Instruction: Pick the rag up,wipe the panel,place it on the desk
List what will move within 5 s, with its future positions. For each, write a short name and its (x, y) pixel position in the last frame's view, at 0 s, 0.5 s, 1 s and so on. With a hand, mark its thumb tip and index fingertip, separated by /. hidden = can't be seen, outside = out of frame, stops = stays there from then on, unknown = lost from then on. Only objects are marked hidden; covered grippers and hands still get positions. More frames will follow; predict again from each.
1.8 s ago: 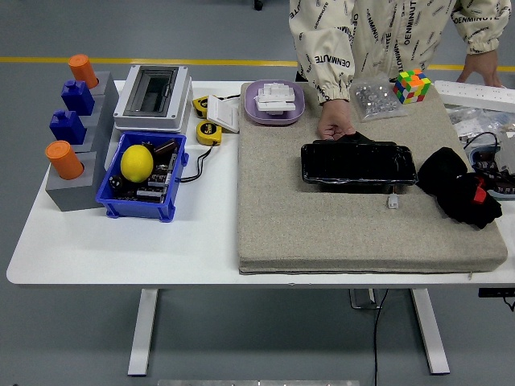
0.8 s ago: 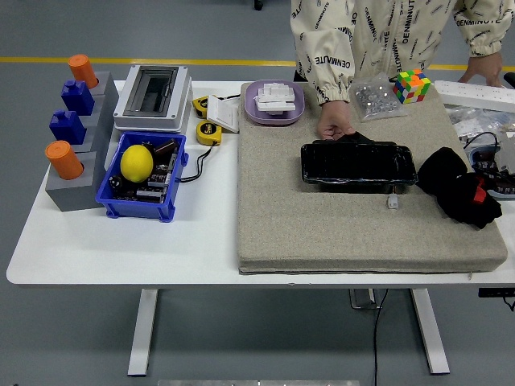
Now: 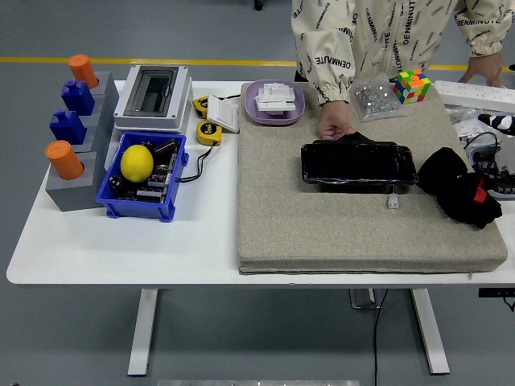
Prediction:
robot hand: (480, 117)/(511, 68) (480, 125)/(513, 91) (472, 137)/(510, 113) (463, 150)/(501, 128) (455, 158)/(492, 138) (447, 161)/(476, 143) (442, 172)/(471, 155) (436, 182)/(463, 167) (435, 182)/(461, 168) (433, 181)/(458, 166) (431, 182)/(456, 167)

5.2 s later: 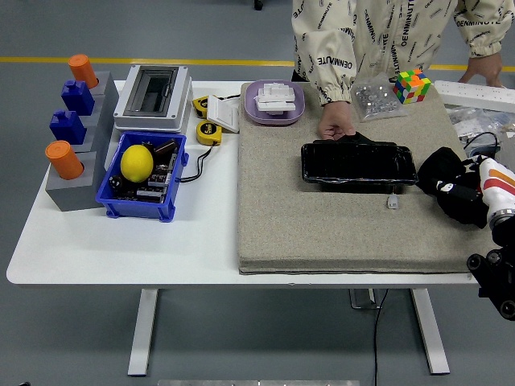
black rag with red patch: (459, 188) (459, 188) (459, 188) (459, 188) (460, 188) (463, 188) (466, 185) (466, 181) (467, 179) (468, 176) (465, 170)
robot hand: (431, 183)/(456, 167) (435, 186)/(457, 172) (437, 187)/(459, 177) (436, 187)/(458, 178) (440, 188)/(459, 178) (447, 186)/(464, 177) (452, 183)/(467, 173) (452, 181)/(467, 169) (455, 180)/(468, 167) (455, 178)/(468, 165) (453, 173)/(466, 158)

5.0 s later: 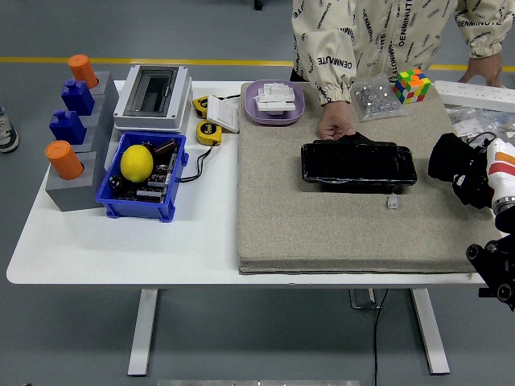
black rag with red patch: (465, 170) (457, 147) (440, 150) (425, 155) (403, 157) (370, 157) (335, 158) (325, 161) (341, 160) (368, 159) (402, 160)
robot hand: (453, 173)/(466, 158) (447, 151)/(459, 135) (428, 154)/(441, 138) (413, 159)/(426, 143) (390, 161)/(404, 144) (357, 162)/(370, 144) (324, 164)/(333, 143) (313, 168)/(321, 145) (330, 166)/(340, 145) (358, 163)/(370, 144) (391, 165)/(403, 146)

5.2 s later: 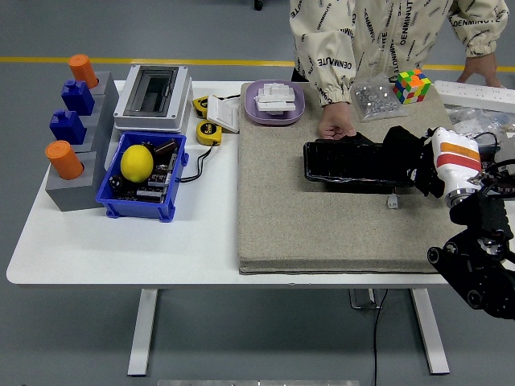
black rag with red patch: (418, 161) (437, 162) (433, 162) (403, 161) (355, 163) (311, 170) (305, 174) (332, 168) (366, 164) (404, 163) (430, 164)
robot hand: (406, 166)/(419, 147) (426, 168)/(439, 149) (422, 168)/(435, 148) (392, 166)/(405, 146) (344, 168)/(353, 147) (302, 178)/(306, 155) (297, 183)/(301, 159) (322, 176)/(330, 153) (356, 170)/(367, 149) (393, 169)/(405, 149) (420, 170)/(433, 150)

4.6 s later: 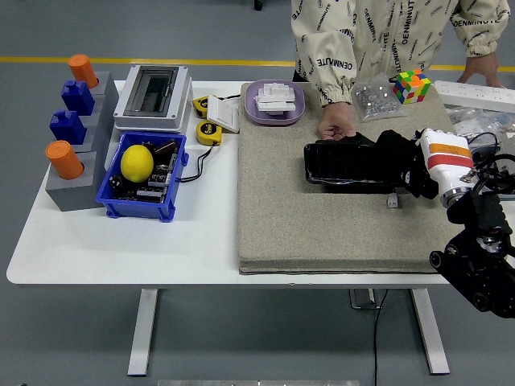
black rag with red patch: (411, 163) (435, 164) (432, 164) (415, 162) (385, 161) (351, 161) (314, 164) (297, 168) (324, 167) (371, 162) (417, 165)
robot hand: (401, 169)/(413, 149) (425, 170)/(438, 150) (422, 170)/(434, 150) (403, 168)/(416, 148) (373, 167)/(385, 146) (340, 169)/(350, 146) (304, 173)/(310, 149) (288, 178)/(292, 154) (315, 175)/(322, 152) (360, 169)/(371, 147) (405, 172)/(418, 152)

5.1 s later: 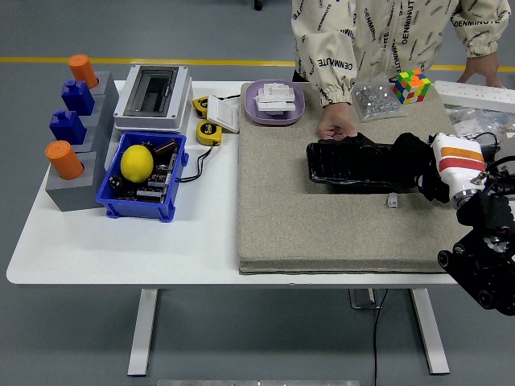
black rag with red patch: (426, 166) (459, 171) (473, 166) (480, 162) (470, 168) (472, 170) (471, 171) (464, 168) (451, 175) (449, 176) (448, 169)
robot hand: (414, 173)/(427, 153) (448, 178)/(460, 157) (463, 172)/(476, 152) (471, 168)/(485, 150) (462, 173)/(478, 155) (463, 174)/(481, 156) (462, 176)/(481, 156) (458, 170)/(478, 149) (452, 165)/(470, 145) (452, 159)/(475, 133) (484, 116)/(507, 90)
human hand on the right: (459, 82)/(491, 90) (459, 82)/(491, 90) (459, 82)/(491, 90) (459, 82)/(491, 90) (459, 82)/(491, 90) (459, 82)/(491, 90) (459, 82)/(491, 90) (459, 82)/(491, 90) (498, 69)/(508, 78) (450, 110)/(469, 131) (429, 136)/(469, 152)

